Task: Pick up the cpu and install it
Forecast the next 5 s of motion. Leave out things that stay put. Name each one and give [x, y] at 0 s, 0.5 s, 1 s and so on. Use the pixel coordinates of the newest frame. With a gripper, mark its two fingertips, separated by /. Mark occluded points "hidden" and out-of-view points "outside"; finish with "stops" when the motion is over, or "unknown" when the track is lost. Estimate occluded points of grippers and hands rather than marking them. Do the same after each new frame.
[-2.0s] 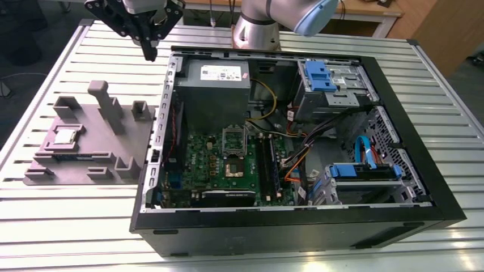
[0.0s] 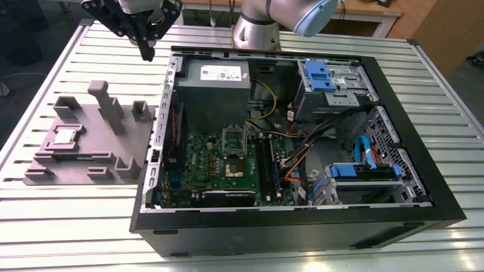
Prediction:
gripper: [151, 62]/[150, 62] [149, 62]/[149, 62] [147, 62]/[147, 62] [145, 62]/[144, 62] [144, 62]/[144, 62] [143, 62]/[143, 62] [142, 62]/[142, 62] [141, 62]/[141, 62] [140, 62]/[140, 62] stops

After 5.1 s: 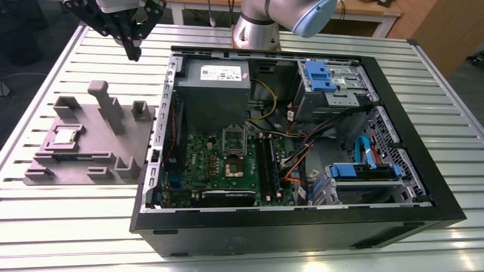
gripper: [137, 62]/[137, 62] [136, 62]/[136, 62] [135, 62]/[135, 62] [135, 62]/[135, 62] [134, 62]/[134, 62] [133, 62]/[133, 62] [130, 62]/[130, 62] [129, 62]/[129, 62] [127, 62]/[127, 62] stops

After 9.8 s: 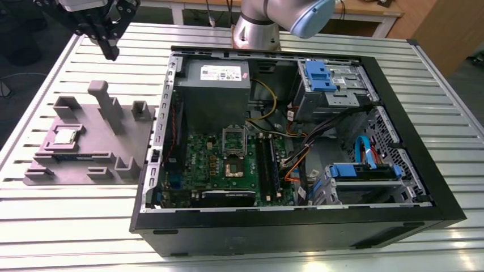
gripper: [115, 62]/[115, 62] [111, 62]/[110, 62] [110, 62]/[109, 62] [108, 62]/[108, 62] [107, 62]/[107, 62] [105, 62]/[105, 62] [104, 62]/[104, 62] [103, 62]/[103, 62] stops

